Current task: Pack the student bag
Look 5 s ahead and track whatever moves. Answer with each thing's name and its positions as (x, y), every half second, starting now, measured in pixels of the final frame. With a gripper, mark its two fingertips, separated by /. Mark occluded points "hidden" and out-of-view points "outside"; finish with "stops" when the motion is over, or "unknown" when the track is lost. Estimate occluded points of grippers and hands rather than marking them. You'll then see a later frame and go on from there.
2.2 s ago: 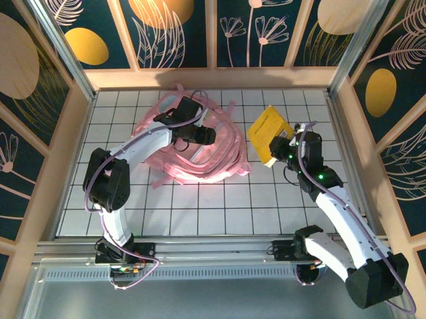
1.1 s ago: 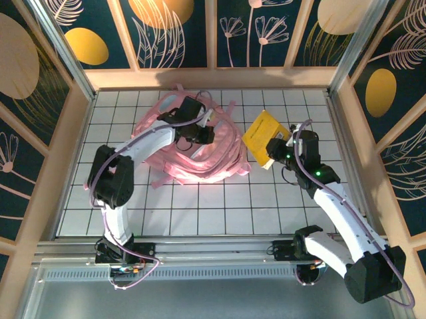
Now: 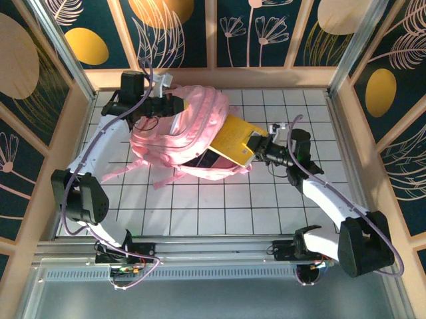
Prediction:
pink backpack: (186, 132) (185, 132) (184, 131) (184, 131) (185, 132) (192, 139) (190, 138) (190, 138) (191, 136) (195, 128) (195, 128)
robot's left gripper: (187, 105)/(187, 105) (189, 102)/(189, 102) (191, 102)/(191, 102) (189, 101)/(189, 101) (188, 103)/(188, 103) (201, 123)/(202, 123) (213, 127)/(213, 127) (212, 115)/(217, 112) (169, 122)/(176, 118) (170, 134)/(177, 130) (172, 136)/(179, 132)
robot's right gripper: (243, 142)/(244, 143) (231, 143)/(232, 145) (202, 129)/(203, 130) (189, 127)/(199, 134) (214, 126)/(226, 132) (249, 132)/(261, 139) (233, 147)/(242, 148) (211, 176)/(218, 174) (209, 177)/(213, 176) (214, 154)/(222, 153) (211, 173)/(220, 171)

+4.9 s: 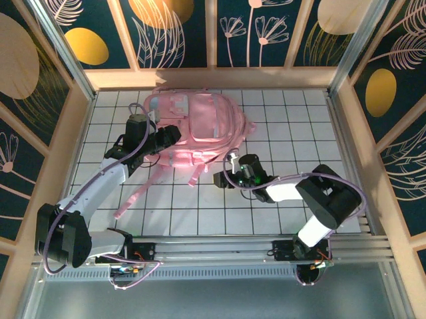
robot's left gripper: (172, 135)/(179, 132) (172, 136)/(180, 132) (172, 136)/(180, 132) (170, 136)/(178, 132) (168, 135)/(176, 131) (167, 136)/(174, 132) (166, 137)/(174, 133) (164, 158)/(175, 144) (167, 163)/(173, 153) (166, 153)/(172, 142) (167, 153)/(172, 145)
robot's right gripper: (214, 176)/(223, 174) (203, 165)/(211, 163) (203, 170)/(211, 168) (202, 165)/(207, 164) (202, 166)/(207, 165) (202, 168)/(208, 167) (207, 168)/(207, 168) (208, 172)/(209, 172) stops

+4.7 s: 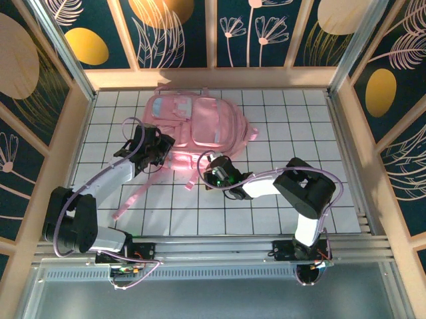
robot's left gripper: (166, 152)/(172, 142) (167, 151)/(168, 150) (157, 148)/(157, 147) (155, 145)/(155, 144) (158, 122)/(169, 110) (159, 167)/(166, 153) (171, 170)/(176, 160) (174, 169)/(178, 162) (178, 165)/(178, 164) (174, 161)/(174, 161) (165, 157)/(165, 157)
robot's right gripper: (207, 175)/(207, 175) (207, 175)/(207, 175) (218, 175)/(219, 175) (234, 165)/(235, 165) (212, 178)/(212, 178) (190, 179)/(190, 179) (186, 179)/(186, 179) (186, 179)/(187, 179) (187, 180)/(187, 180) (195, 178)/(195, 178) (216, 167)/(216, 167)

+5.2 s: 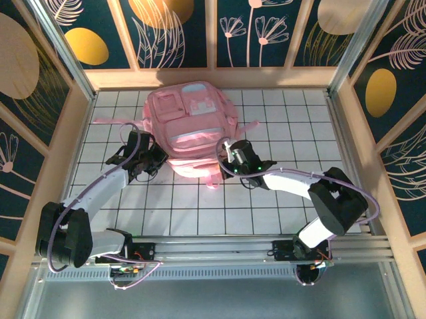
pink backpack: (191, 128) (187, 130) (185, 135) (184, 135) (184, 134) (184, 134) stops
robot's left gripper: (165, 157)/(165, 156) (143, 138)/(151, 131) (142, 158)/(151, 148) (153, 174)/(158, 166) (155, 168)/(156, 167) (153, 164)/(154, 164) (151, 163)/(151, 162) (152, 163)/(152, 163) (152, 163)/(153, 163) (154, 158)/(155, 158) (152, 159)/(153, 158)
robot's right gripper: (223, 164)/(223, 164) (198, 181)/(198, 181) (167, 178)/(167, 178) (168, 178)/(168, 178) (172, 178)/(172, 178) (170, 174)/(170, 174) (170, 171)/(170, 171) (174, 173)/(174, 173) (178, 174)/(178, 174) (186, 167)/(186, 167) (214, 165)/(214, 165)

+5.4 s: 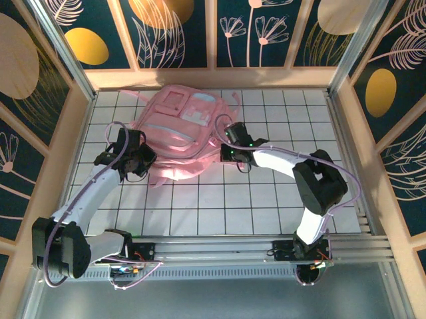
pink backpack: (182, 131) (191, 136) (200, 142) (208, 148) (213, 152) stops
robot's left gripper: (152, 159)/(153, 158) (167, 161)/(168, 161) (192, 170)/(192, 170) (201, 187)/(202, 186) (208, 193)/(215, 191) (196, 144)/(217, 150) (124, 137)/(150, 137) (112, 149)/(136, 146) (107, 149)/(130, 143) (114, 143)/(138, 140) (115, 144)/(138, 141)
robot's right gripper: (226, 153)/(226, 153) (232, 151)/(241, 152) (255, 142)/(267, 146) (260, 145)/(272, 149) (261, 145)/(275, 150) (267, 120)/(290, 127) (269, 118)/(296, 114) (296, 143)/(319, 148) (292, 145)/(313, 150) (287, 142)/(309, 145) (287, 142)/(309, 145)

